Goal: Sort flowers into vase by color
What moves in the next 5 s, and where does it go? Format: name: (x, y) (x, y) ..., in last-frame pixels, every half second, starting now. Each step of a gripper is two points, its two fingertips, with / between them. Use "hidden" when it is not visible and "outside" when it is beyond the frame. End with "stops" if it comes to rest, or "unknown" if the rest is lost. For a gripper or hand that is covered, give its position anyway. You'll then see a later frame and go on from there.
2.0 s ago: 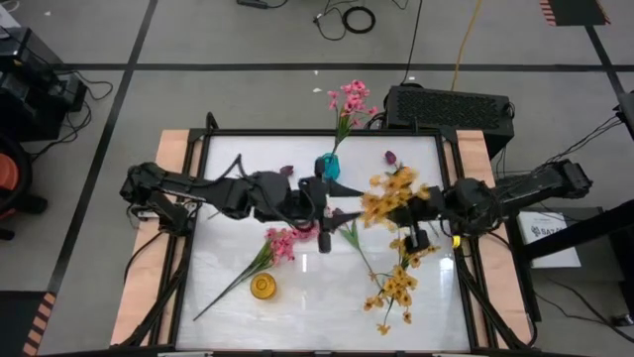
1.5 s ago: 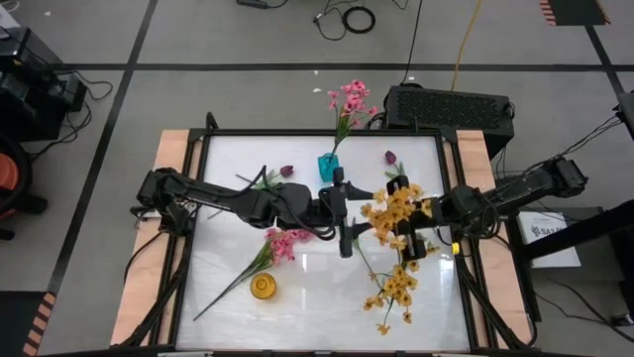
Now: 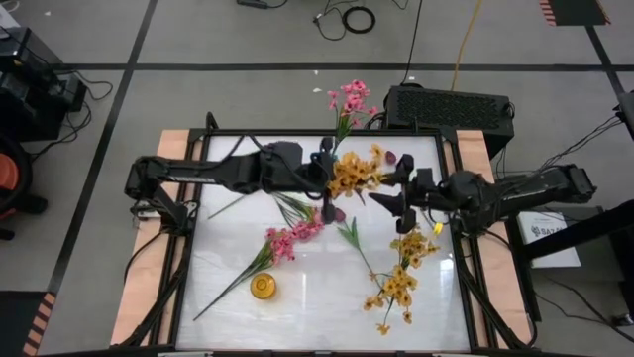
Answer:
yellow flower bunch with green leaves: (355, 176) (355, 180) (357, 181) (361, 178) (379, 180) (408, 192) (414, 210) (417, 207) (421, 206) (421, 213) (419, 223)
robot's left gripper: (366, 180)/(366, 182) (361, 189)/(361, 190) (358, 189)/(358, 191) (357, 187)/(357, 193) (344, 181)/(348, 204) (365, 199)/(370, 223) (378, 204)/(384, 227) (374, 212)/(379, 236) (380, 216)/(383, 231) (378, 224)/(378, 226) (365, 224)/(365, 225)
robot's right gripper: (369, 194)/(369, 179) (352, 199)/(353, 181) (344, 199)/(344, 185) (340, 192)/(341, 191) (357, 186)/(357, 186) (383, 204)/(383, 204) (382, 221)/(382, 221) (384, 217)/(384, 217) (385, 214)/(385, 214) (384, 217)/(383, 215) (386, 231)/(381, 211)

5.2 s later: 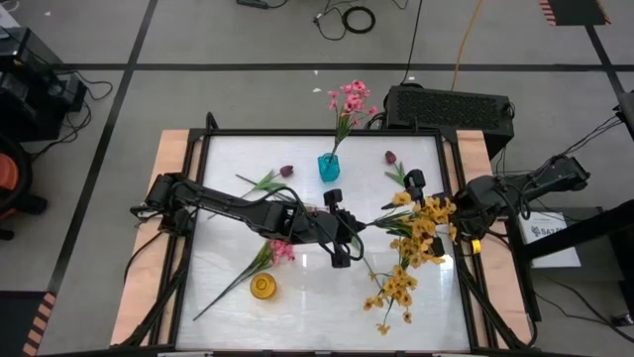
yellow flower bunch with green leaves: (418, 226) (419, 219) (443, 202) (482, 200) (474, 222) (467, 244) (458, 261) (448, 262) (439, 267) (432, 269) (430, 273)
robot's left gripper: (364, 224)/(365, 226) (364, 223)/(364, 224) (358, 227)/(360, 244) (347, 222)/(351, 243) (342, 221)/(347, 241) (342, 220)/(347, 241) (341, 218)/(347, 238) (342, 213)/(347, 232) stops
robot's right gripper: (387, 231)/(382, 209) (385, 223)/(385, 221) (409, 213)/(409, 213) (455, 219)/(455, 219) (455, 243)/(455, 243) (449, 268)/(449, 268) (432, 271)/(432, 270) (425, 268)/(425, 268) (420, 274)/(420, 273) (415, 276)/(414, 268) (423, 293)/(417, 275)

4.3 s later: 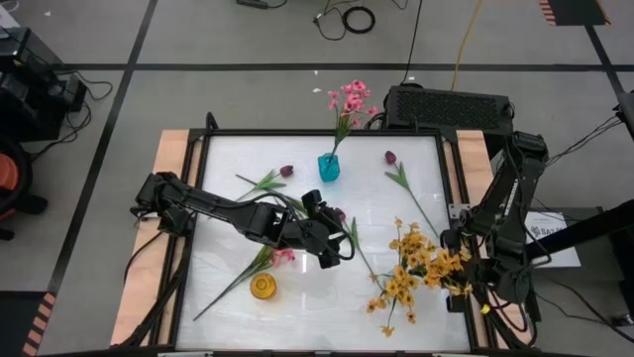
robot's left gripper: (343, 213)/(348, 232) (343, 213)/(348, 232) (342, 213)/(348, 232) (342, 213)/(348, 232) (335, 212)/(340, 232) (315, 190)/(318, 208) (304, 180)/(305, 196) (299, 184)/(300, 200) (292, 186)/(292, 201) (297, 193)/(295, 209) (295, 197)/(293, 211)
robot's right gripper: (415, 273)/(415, 269) (417, 287)/(415, 273) (432, 290)/(422, 267) (451, 283)/(442, 261) (447, 233)/(447, 215) (442, 195)/(444, 178) (440, 173)/(446, 156) (415, 186)/(423, 169) (385, 186)/(389, 169) (375, 205)/(377, 188) (374, 206)/(376, 190)

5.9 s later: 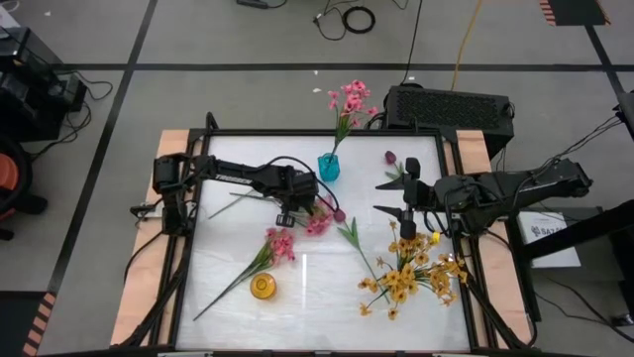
pink flower bunch: (298, 210) (304, 204) (308, 178) (307, 163) (310, 166) (313, 172) (309, 174) (317, 173) (312, 176) stops
robot's left gripper: (297, 203)/(296, 204) (298, 197)/(298, 198) (309, 169)/(310, 171) (317, 149)/(317, 151) (327, 167)/(328, 170) (328, 169)/(328, 171) (327, 164)/(328, 175) (315, 175)/(317, 196) (327, 178)/(333, 197) (333, 175)/(339, 194) (338, 187)/(338, 188)
robot's right gripper: (374, 206)/(375, 189) (374, 206)/(375, 189) (370, 202)/(372, 184) (349, 199)/(352, 181) (332, 199)/(335, 178) (327, 195)/(329, 182) (330, 190)/(330, 190) (338, 186)/(339, 186) (339, 192)/(339, 192) stops

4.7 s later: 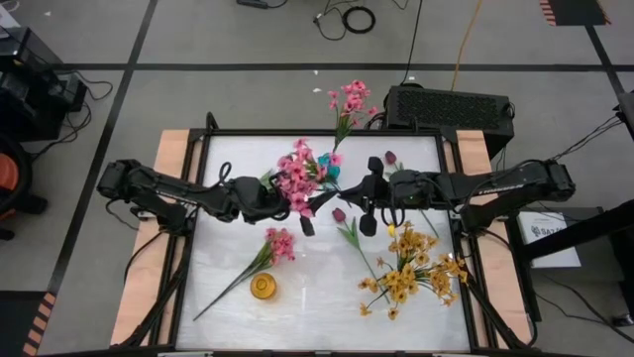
pink flower bunch: (307, 178) (310, 179) (309, 173) (303, 153) (302, 142) (290, 112) (302, 105) (305, 101) (312, 106) (311, 119) (308, 130)
robot's left gripper: (334, 177)/(338, 189) (338, 188)/(338, 190) (334, 179)/(334, 180) (324, 166)/(324, 167) (321, 158)/(321, 159) (312, 127)/(313, 128) (319, 119)/(319, 120) (319, 116)/(320, 117) (323, 123)/(325, 125) (314, 139)/(321, 147) (295, 153)/(304, 167)
robot's right gripper: (339, 195)/(339, 194) (338, 199)/(338, 196) (337, 201)/(339, 189) (347, 193)/(352, 173) (359, 186)/(367, 166) (363, 180)/(371, 160) (363, 183)/(370, 162) stops

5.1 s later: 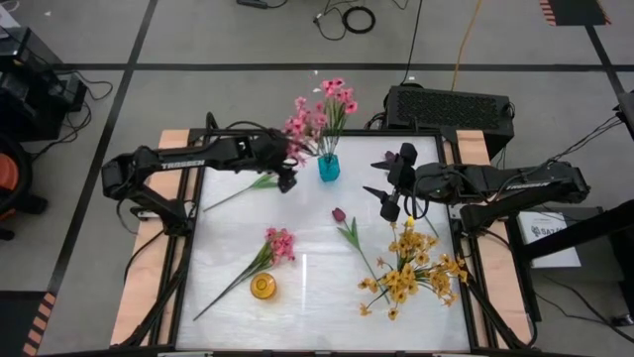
robot's left gripper: (288, 157)/(296, 172) (284, 161)/(292, 177) (280, 165)/(285, 183) (276, 218)/(279, 237) (253, 240)/(261, 257) (244, 238)/(254, 254) (248, 233)/(257, 245) (251, 244)/(259, 256) (250, 239)/(258, 251) (250, 244)/(256, 253) (254, 245)/(254, 245)

